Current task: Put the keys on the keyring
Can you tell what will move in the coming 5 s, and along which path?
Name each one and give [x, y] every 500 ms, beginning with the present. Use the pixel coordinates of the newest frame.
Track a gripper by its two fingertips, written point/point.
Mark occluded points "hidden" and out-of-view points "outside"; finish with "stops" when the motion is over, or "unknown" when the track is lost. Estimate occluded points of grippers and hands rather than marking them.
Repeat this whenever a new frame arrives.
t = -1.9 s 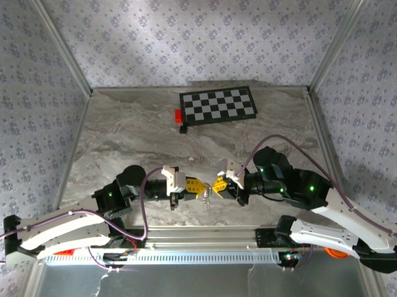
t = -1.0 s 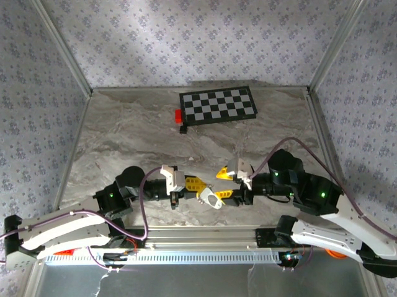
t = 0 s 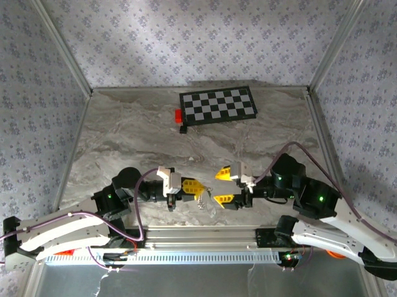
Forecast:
metal plate with keyrings: [208, 202] [208, 203] [207, 203] [207, 204] [209, 197] [211, 195] [210, 198] [209, 199] [208, 199] stops
robot's left gripper: [204, 187]/[204, 188] [203, 188]/[203, 188] [203, 188]/[203, 188] [203, 188]/[203, 188] [201, 176]/[203, 185] [204, 178]/[206, 188] [207, 181]/[208, 185] [208, 184]/[208, 184] stops
robot's right gripper: [214, 197]/[216, 178] [212, 193]/[212, 182] [208, 191]/[208, 186] [207, 189]/[207, 189] [211, 184]/[211, 183] [213, 185]/[213, 185] [211, 184]/[211, 184] [210, 185]/[210, 185] [210, 190]/[212, 181] [212, 190]/[212, 186] [213, 193]/[214, 187]

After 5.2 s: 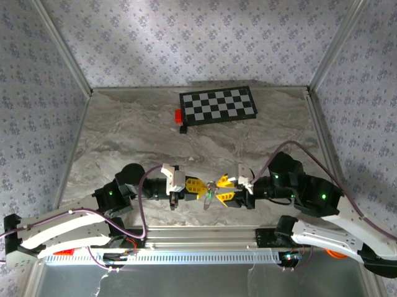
metal plate with keyrings: [209, 196] [207, 204] [202, 209] [198, 210] [196, 211] [195, 211] [196, 210] [199, 209] [202, 208] [202, 209] [196, 210]
small green-headed key: [209, 194] [210, 196] [209, 199] [208, 200] stops
robot's right gripper: [217, 196]/[217, 186] [213, 194]/[213, 188] [210, 192]/[210, 192] [208, 195]/[208, 195] [208, 198]/[208, 197] [208, 199]/[208, 199] [209, 201]/[209, 199] [213, 204]/[212, 199] [212, 201]/[212, 193] [211, 196]/[211, 196] [208, 197]/[208, 196]

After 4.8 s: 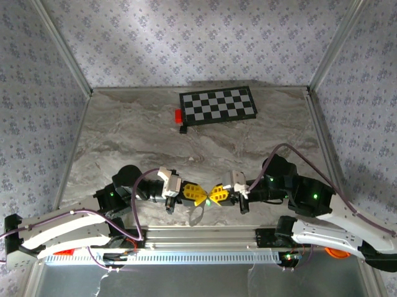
metal plate with keyrings: [197, 210] [193, 210] [197, 211] [202, 213] [204, 208] [206, 206] [204, 206] [202, 207] [205, 204] [207, 201] [209, 199]
small green-headed key: [208, 202] [207, 201] [208, 204] [208, 203] [207, 199] [207, 198] [207, 198] [207, 197] [208, 195] [209, 194] [210, 193]
robot's left gripper: [206, 195]/[206, 195] [206, 196]/[206, 196] [208, 199]/[208, 199] [208, 199]/[208, 199] [203, 191]/[203, 191] [205, 191]/[205, 191] [205, 192]/[205, 192] [205, 187]/[205, 191] [201, 177]/[203, 186] [206, 179]/[208, 186] [208, 184]/[208, 185]
robot's right gripper: [209, 196]/[209, 196] [208, 197]/[208, 197] [208, 201]/[208, 199] [212, 198]/[212, 191] [216, 200]/[217, 184] [210, 200]/[209, 188] [206, 196]/[206, 192] [207, 191]/[207, 191] [210, 188]/[210, 187] stops

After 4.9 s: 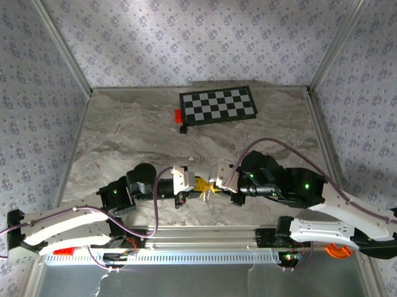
robot's left gripper: [208, 185]/[208, 185] [209, 187]/[209, 187] [208, 190]/[208, 190] [208, 192]/[208, 192] [208, 194]/[208, 194] [207, 191]/[207, 191] [206, 190]/[206, 190] stops
robot's right gripper: [212, 186]/[212, 186] [213, 190]/[214, 182] [215, 194]/[215, 189] [214, 194]/[214, 193] [214, 196]/[214, 194] [218, 198]/[219, 188] [214, 199]/[215, 190] [211, 202]/[211, 191] [208, 201]/[209, 190] [208, 197]/[208, 192] [208, 194]/[208, 194]

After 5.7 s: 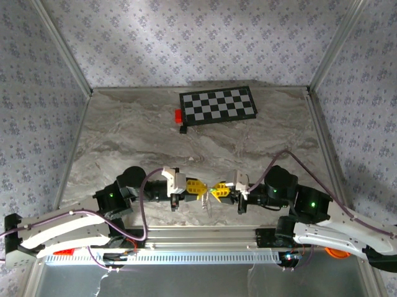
metal plate with keyrings: [207, 202] [208, 200] [209, 201] [208, 201] [208, 201] [209, 204] [210, 206] [209, 207] [208, 208] stops
small green-headed key: [212, 189] [215, 188] [215, 187] [215, 189] [216, 191] [214, 192] [214, 193] [214, 194] [213, 196] [212, 198] [211, 200]
robot's left gripper: [206, 188]/[206, 188] [207, 188]/[207, 188] [208, 189]/[208, 189] [207, 191]/[207, 191] [207, 191]/[207, 191] [207, 191]/[207, 191] [207, 193]/[207, 193] [207, 196]/[207, 196] [206, 195]/[206, 195] [206, 198]/[206, 198] [205, 200]/[205, 200]

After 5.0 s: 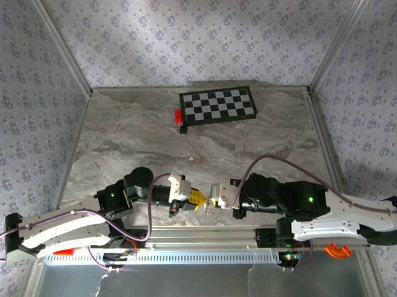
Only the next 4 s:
metal plate with keyrings: [207, 210] [208, 212] [209, 203] [212, 192] [217, 173] [220, 158] [215, 149] [212, 151] [215, 156]
robot's left gripper: [205, 200]/[205, 200] [207, 202]/[207, 203] [206, 196]/[207, 198] [199, 177]/[205, 197] [190, 166]/[204, 188] [185, 164]/[202, 184] stops
robot's right gripper: [213, 197]/[213, 197] [213, 198]/[213, 197] [213, 191]/[213, 191] [216, 178]/[216, 178] [222, 159]/[222, 159] [226, 144]/[226, 144] [221, 137]/[221, 137] [220, 145]/[220, 145] [224, 158]/[225, 158]

